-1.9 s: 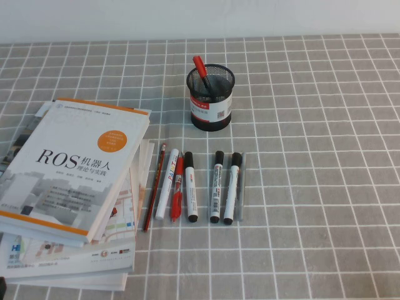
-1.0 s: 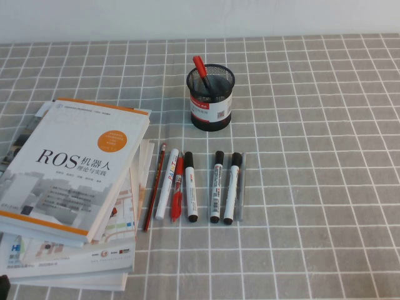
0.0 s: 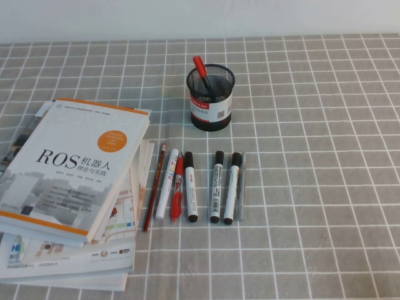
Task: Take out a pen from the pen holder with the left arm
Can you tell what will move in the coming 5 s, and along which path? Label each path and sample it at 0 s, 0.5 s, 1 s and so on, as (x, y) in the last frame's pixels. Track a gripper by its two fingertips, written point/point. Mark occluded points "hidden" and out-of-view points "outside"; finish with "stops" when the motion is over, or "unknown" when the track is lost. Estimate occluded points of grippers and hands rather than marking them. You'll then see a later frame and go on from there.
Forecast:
black pen with red caps: (208, 86) (208, 86) (208, 86) (208, 86) (208, 86) (208, 86) (208, 86) (208, 86) (207, 84) (205, 50) (217, 22)
black robot gripper: outside outside (48, 167)/(43, 135) (146, 85)/(136, 68) (180, 56)/(177, 36) (192, 60)/(187, 43) (203, 65)/(198, 50) (205, 65)/(200, 57) (202, 60)/(197, 56) (202, 21)/(195, 18) outside

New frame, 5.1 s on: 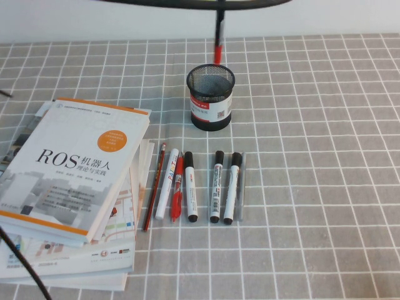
black pen with red caps: (220, 17) (194, 134) (205, 182) (198, 186) (200, 187) (208, 191) stops
black robot gripper: outside (207, 116)/(197, 114) (216, 142)/(207, 140) (204, 149)/(196, 148) (205, 151)/(196, 150) (207, 146)/(188, 146) (144, 197)/(137, 175) (64, 261)/(75, 212) (57, 273)/(59, 243) (51, 284)/(42, 273) outside

